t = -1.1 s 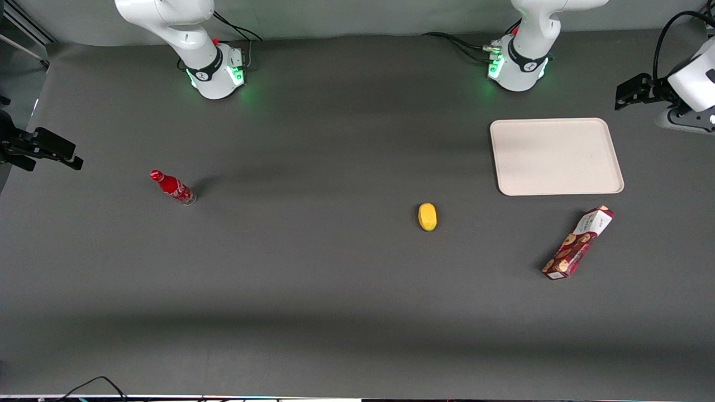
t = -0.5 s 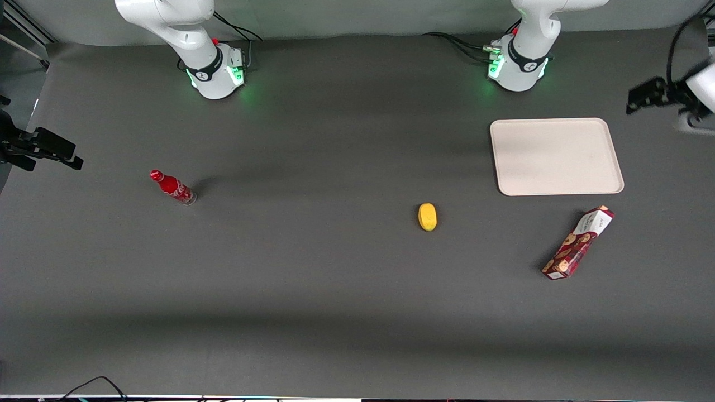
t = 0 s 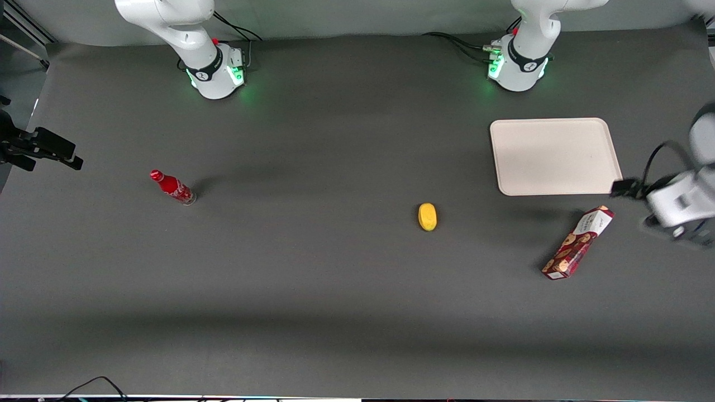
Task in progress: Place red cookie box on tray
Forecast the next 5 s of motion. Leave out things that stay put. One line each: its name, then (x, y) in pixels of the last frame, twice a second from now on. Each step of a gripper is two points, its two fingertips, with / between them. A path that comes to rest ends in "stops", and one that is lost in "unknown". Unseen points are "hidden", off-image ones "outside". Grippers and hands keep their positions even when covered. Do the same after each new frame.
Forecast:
red cookie box: (579, 242) (582, 243) (586, 244) (601, 238) (674, 199) (685, 164) (642, 152) (614, 155) stops
right gripper: (612, 195)/(614, 182) (605, 208)/(609, 196) (599, 221)/(603, 210) (593, 231)/(598, 221) outside outside (637, 133)/(639, 127) (608, 137)/(611, 130) (612, 133)/(615, 124) (615, 131)/(617, 119) (618, 128)/(618, 114)

